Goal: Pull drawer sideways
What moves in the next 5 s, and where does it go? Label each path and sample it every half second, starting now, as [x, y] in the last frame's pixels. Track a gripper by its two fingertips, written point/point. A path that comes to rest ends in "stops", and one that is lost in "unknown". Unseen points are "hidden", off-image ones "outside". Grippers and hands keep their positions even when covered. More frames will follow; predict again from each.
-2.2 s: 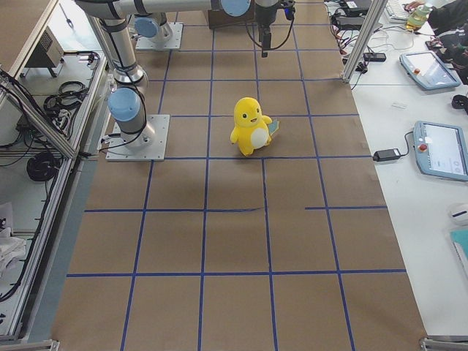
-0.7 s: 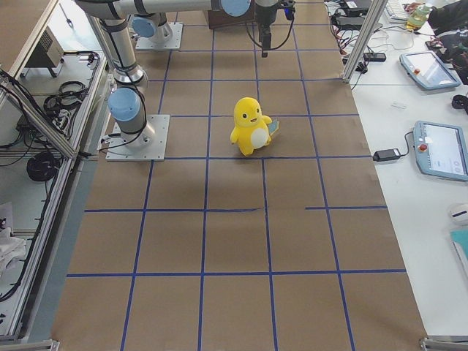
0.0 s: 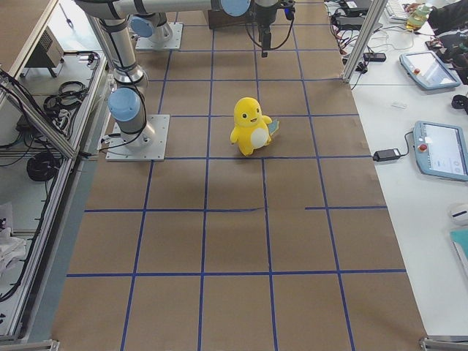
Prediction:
robot's left gripper: [246, 5]/[248, 21] [242, 1]/[243, 18] outside/[241, 14] outside/[241, 11] outside/[242, 6] outside/[241, 5] outside/[240, 5] outside/[240, 4] outside/[240, 4] stops

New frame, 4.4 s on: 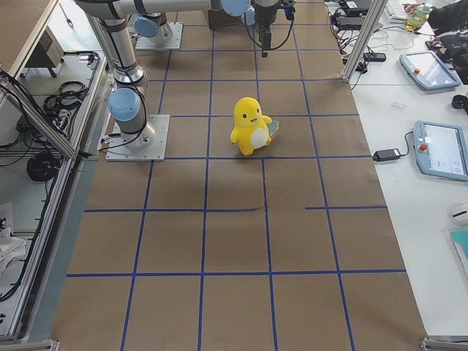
robot's left gripper: outside/[240, 3] outside/[240, 3] outside/[240, 2] outside/[241, 1] outside/[241, 1] outside/[241, 1] outside/[242, 1] outside/[243, 3] [244, 3]/[243, 7] stops

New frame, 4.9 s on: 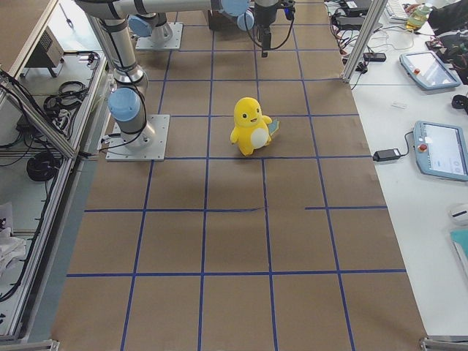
robot's left gripper: [245, 5]/[245, 9] [246, 7]/[246, 11] [246, 7]/[246, 11] [247, 7]/[246, 11] [247, 6]/[247, 11] [248, 3]/[247, 15] [250, 12]/[248, 26] [248, 15]/[246, 30] outside/[243, 10] outside outside

